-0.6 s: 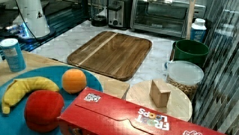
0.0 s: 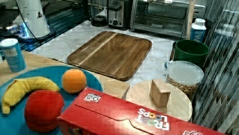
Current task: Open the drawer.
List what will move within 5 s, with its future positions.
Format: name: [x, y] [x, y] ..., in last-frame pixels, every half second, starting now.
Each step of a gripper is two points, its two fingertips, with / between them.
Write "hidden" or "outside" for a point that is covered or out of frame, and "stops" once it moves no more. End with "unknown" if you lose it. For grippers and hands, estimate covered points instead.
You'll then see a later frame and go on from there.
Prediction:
robot gripper: outside outside [96, 19]/[112, 15] [91, 27]/[107, 21] [87, 37]/[103, 30] [86, 51]/[102, 43] [84, 64]/[100, 55] [81, 70]/[97, 62] [77, 72]/[93, 65] [74, 74]/[90, 67] [75, 73]/[92, 66]

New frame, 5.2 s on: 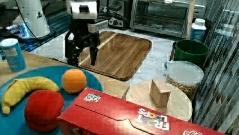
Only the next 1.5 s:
wooden drawer with black handle: [57, 96] [69, 84] [85, 69] [91, 62]
robot gripper: [76, 73]/[93, 66] [89, 66]/[105, 59] [103, 54]/[116, 49] [107, 49]/[118, 44]

